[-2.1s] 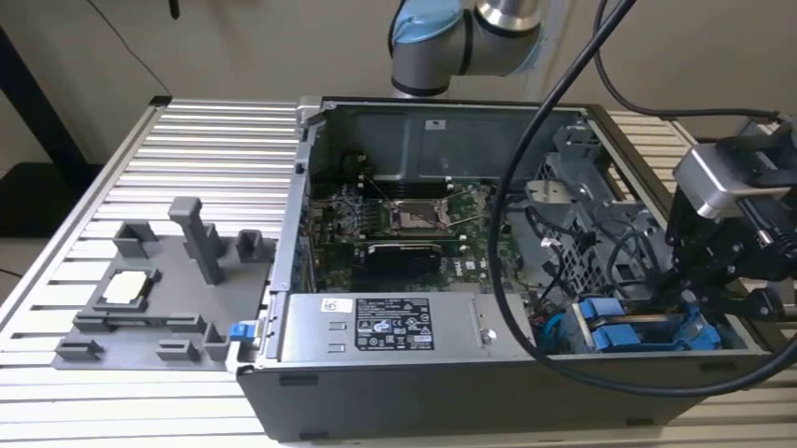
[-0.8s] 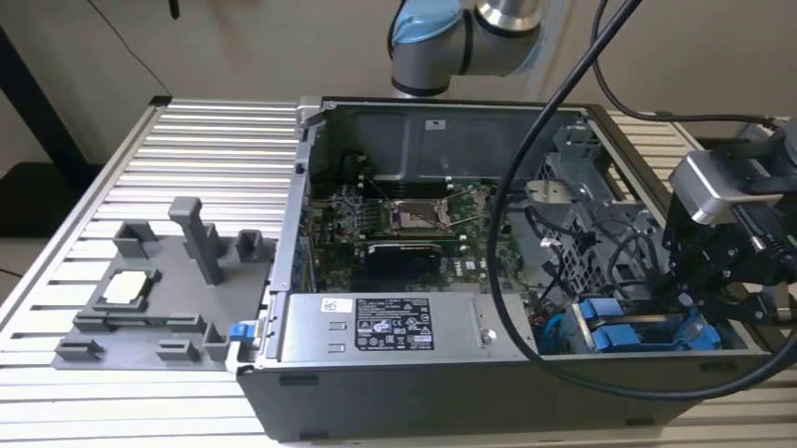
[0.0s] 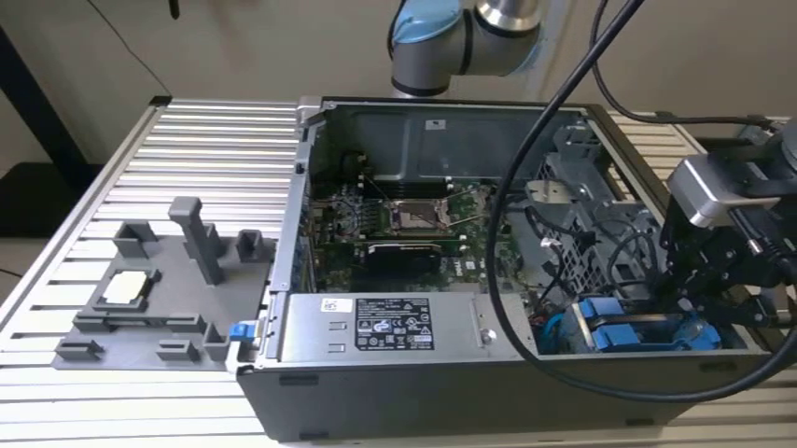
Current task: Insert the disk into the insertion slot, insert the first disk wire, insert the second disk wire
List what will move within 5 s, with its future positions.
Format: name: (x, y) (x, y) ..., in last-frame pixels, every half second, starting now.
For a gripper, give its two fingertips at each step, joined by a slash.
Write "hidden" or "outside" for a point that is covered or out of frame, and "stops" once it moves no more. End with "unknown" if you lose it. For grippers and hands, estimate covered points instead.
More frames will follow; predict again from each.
gripper: (657, 289)/(666, 305) (661, 284)/(670, 300) (669, 276)/(678, 292) (678, 267)/(687, 283) (688, 255)/(698, 272) (694, 248)/(705, 265) (691, 245)/(702, 261) (683, 234)/(693, 250) (675, 224)/(684, 239) (668, 215)/(677, 229) (661, 213)/(670, 228)

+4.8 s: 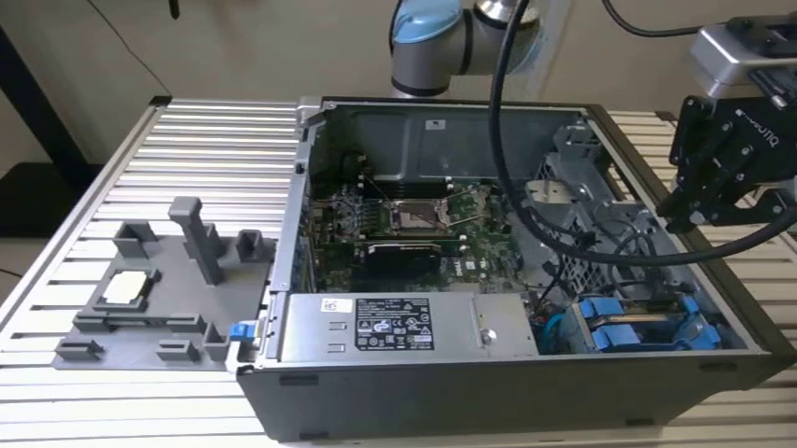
gripper: (665, 213)/(674, 228) (653, 213)/(661, 228) (638, 214)/(646, 228) (622, 213)/(630, 228) (605, 212)/(612, 227) (586, 210)/(592, 225) (581, 213)/(588, 227) stops

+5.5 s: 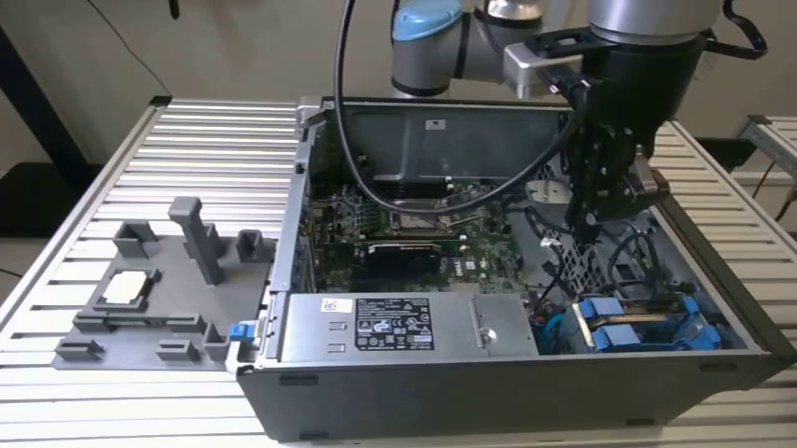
black disk wire with connector: (558, 228) (558, 228) (558, 228) (558, 228) (558, 228) (559, 228) (560, 229) (560, 229) (564, 232) (568, 236) (572, 240)
gripper: (577, 223)/(585, 235) (576, 229)/(584, 241) (575, 233)/(583, 245) (574, 235)/(582, 246) (574, 235)/(582, 246) (574, 235)/(582, 246) (576, 238)/(580, 243) (576, 238)/(579, 242) (579, 242)/(582, 246) (586, 250)/(589, 254) (594, 258)/(597, 263)

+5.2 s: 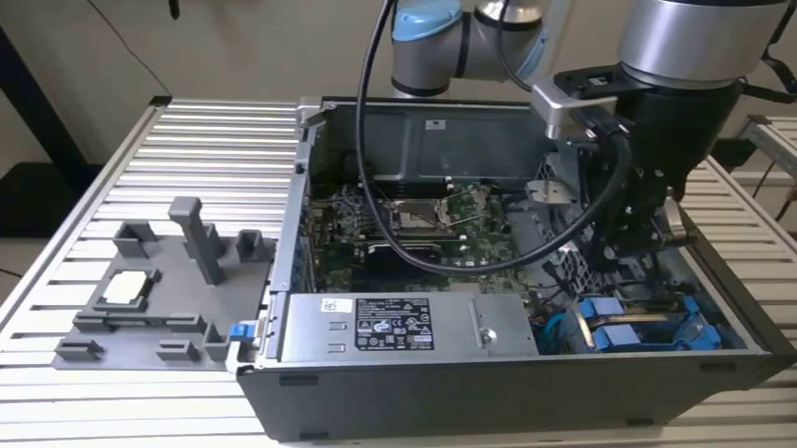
black disk wire with connector: (574, 241) (580, 247) (584, 249) (585, 250) (588, 251) (590, 252) (593, 253) (595, 254) stops
gripper: (598, 262)/(601, 266) (607, 271)/(611, 276) (617, 281)/(620, 286) (613, 275)/(617, 280) (609, 266)/(613, 272) (614, 271)/(618, 277) (622, 276)/(625, 282) (630, 281)/(634, 287) (638, 286)/(642, 292) (637, 284)/(641, 290) (634, 278)/(637, 284)

